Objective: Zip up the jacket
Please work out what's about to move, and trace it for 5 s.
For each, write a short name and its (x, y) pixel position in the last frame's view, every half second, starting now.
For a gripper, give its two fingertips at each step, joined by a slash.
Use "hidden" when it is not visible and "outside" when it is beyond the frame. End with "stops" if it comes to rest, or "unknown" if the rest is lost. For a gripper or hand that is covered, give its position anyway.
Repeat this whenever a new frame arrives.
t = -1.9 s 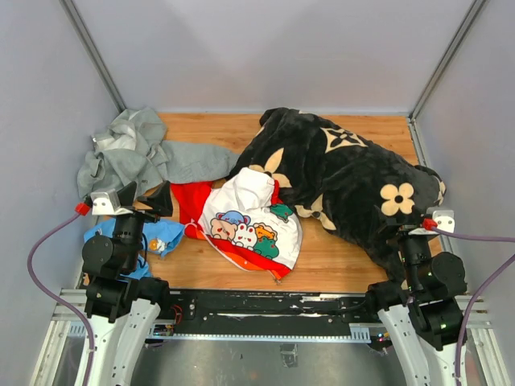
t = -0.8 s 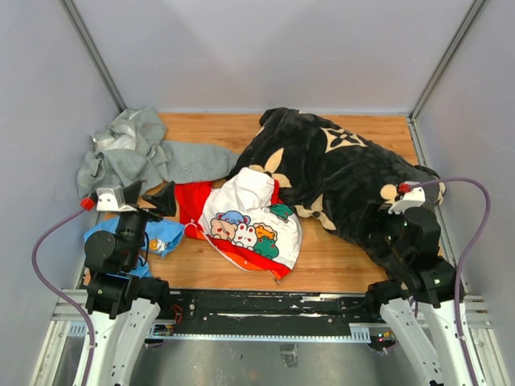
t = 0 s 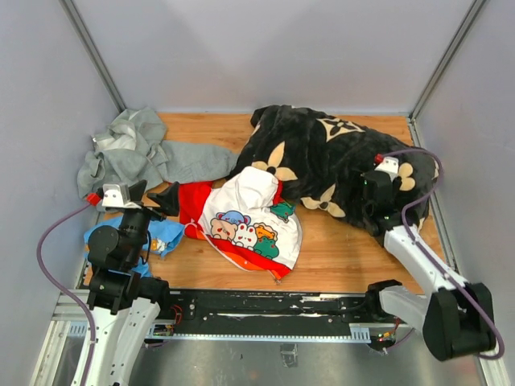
red, white and rainbow jacket: (244, 221) (244, 220) (244, 220) (244, 220) (244, 220) (244, 220) (245, 219) (252, 217) (260, 216) stops
black blanket with beige flowers: (335, 165) (331, 147) (330, 138) stops
robot's left gripper: (146, 180)/(177, 181) (149, 180)/(179, 181) (154, 180)/(183, 182) (167, 178)/(193, 177) (194, 207)/(215, 202) (200, 226)/(219, 218) (208, 229)/(228, 221) (246, 212)/(267, 210) (242, 201)/(262, 199) (207, 219)/(228, 210) (200, 235)/(219, 221)
robot's right gripper: (348, 187)/(376, 194) (349, 157)/(377, 160) (356, 141)/(383, 142) (347, 158)/(376, 161) (296, 201)/(322, 190) (256, 250)/(272, 228) (253, 255)/(266, 237) (273, 257)/(287, 242) (270, 249)/(287, 230) (250, 239)/(268, 219) (263, 219)/(264, 219)

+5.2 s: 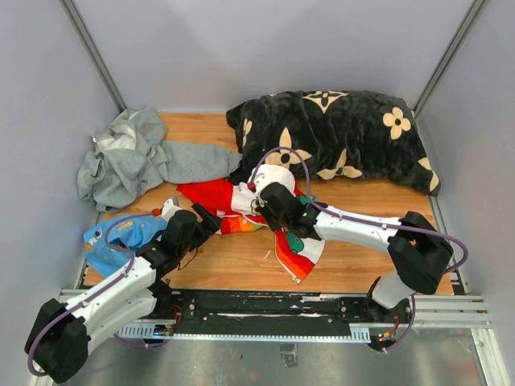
red, white and rainbow jacket: (262, 214) (262, 214) (258, 210) (245, 207) (245, 208) (253, 216) (258, 221) stops
robot's left gripper: (202, 233)/(219, 218) (210, 230)/(222, 216) (211, 203)/(211, 203) (196, 153)/(196, 152) (209, 133)/(210, 133) (255, 163)/(256, 164) (249, 167)/(268, 170) (226, 211)/(246, 210) (220, 227)/(237, 222) (235, 225)/(239, 224) (271, 246)/(273, 246)
robot's right gripper: (267, 217)/(267, 217) (268, 218)/(268, 217) (270, 210)/(271, 210) (290, 192)/(291, 192) (304, 190)/(306, 189) (310, 194)/(312, 193) (306, 193)/(320, 189) (307, 214)/(328, 207) (304, 228)/(325, 217) stops

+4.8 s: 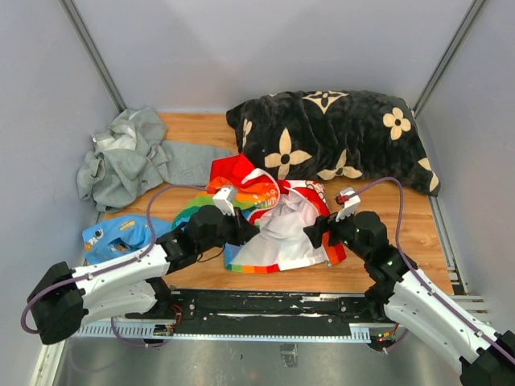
robot's left gripper: (258, 229)/(259, 229) (269, 263)/(277, 270) (260, 232)/(278, 243) (257, 234)/(275, 241) (289, 244)/(301, 252) (267, 221)/(286, 228) (225, 206)/(249, 205) (226, 212)/(242, 211) (209, 207)/(214, 206) (202, 211)/(224, 208) (238, 235)/(259, 238)

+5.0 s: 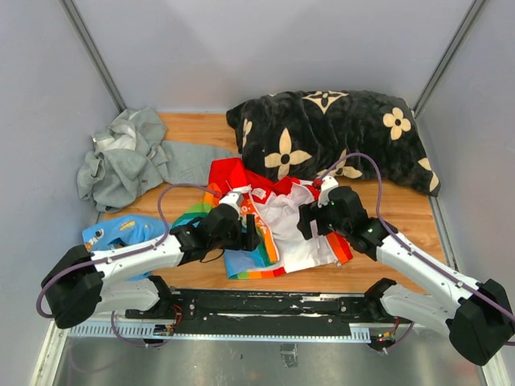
red, white and rainbow jacket: (262, 221) (261, 222) (260, 222) (260, 223) (259, 221) (256, 220) (254, 219) stops
robot's left gripper: (239, 237)/(260, 239) (225, 245)/(248, 247) (205, 246)/(223, 245) (225, 227)/(247, 227) (235, 218)/(257, 222) (233, 222)/(255, 228) (228, 221)/(251, 226) (232, 218)/(255, 223) (265, 218)/(285, 225) (283, 225)/(300, 231) (273, 224)/(288, 228)
robot's right gripper: (298, 225)/(321, 215) (300, 229)/(322, 218) (301, 226)/(324, 216) (297, 199)/(321, 187) (303, 188)/(309, 184) (282, 166)/(283, 165) (263, 181)/(272, 175) (297, 206)/(312, 197) (323, 234)/(338, 229) (319, 239)/(333, 235) (318, 240)/(330, 237)

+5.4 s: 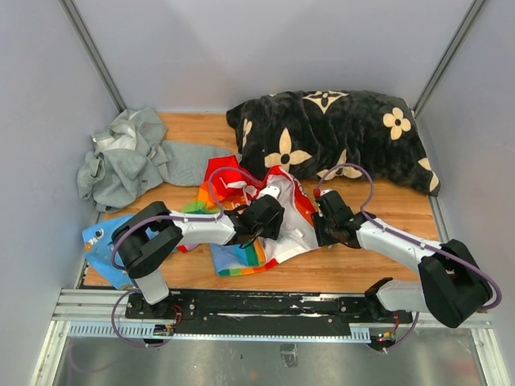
red, white and rainbow jacket: (250, 217) (249, 218) (246, 218) (243, 219) stops
robot's left gripper: (262, 223)/(278, 228) (258, 226)/(273, 231) (259, 228)/(274, 233) (257, 223)/(274, 227) (249, 232)/(266, 234) (264, 237)/(276, 238) (273, 237)/(275, 237) (270, 234)/(270, 234) (271, 237)/(272, 237) (274, 235)/(276, 235) (261, 224)/(276, 225)
robot's right gripper: (319, 240)/(329, 237) (323, 236)/(325, 236) (315, 235)/(316, 234) (279, 238)/(280, 238) (265, 248)/(265, 248) (266, 253)/(267, 252) (266, 252)/(269, 249) (272, 251)/(283, 240) (266, 254)/(282, 243) (269, 250)/(277, 246) (276, 250)/(276, 250)

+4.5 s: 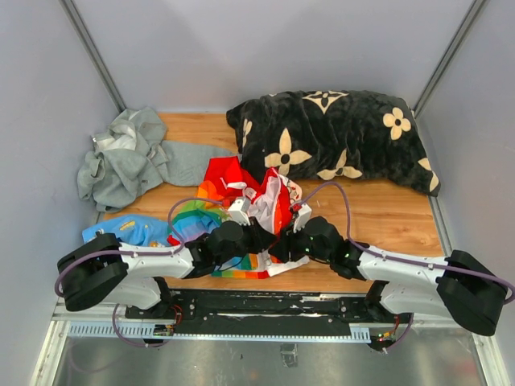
robot's left gripper: (274, 235)/(276, 236) (262, 225)/(276, 225) (268, 230)/(280, 232) (277, 239)/(282, 242) (277, 240)/(278, 241) (277, 239)/(277, 239) (277, 238)/(277, 238) (274, 234)/(274, 234) (269, 232)/(273, 234) (268, 241)/(273, 245) (273, 248)/(274, 249)

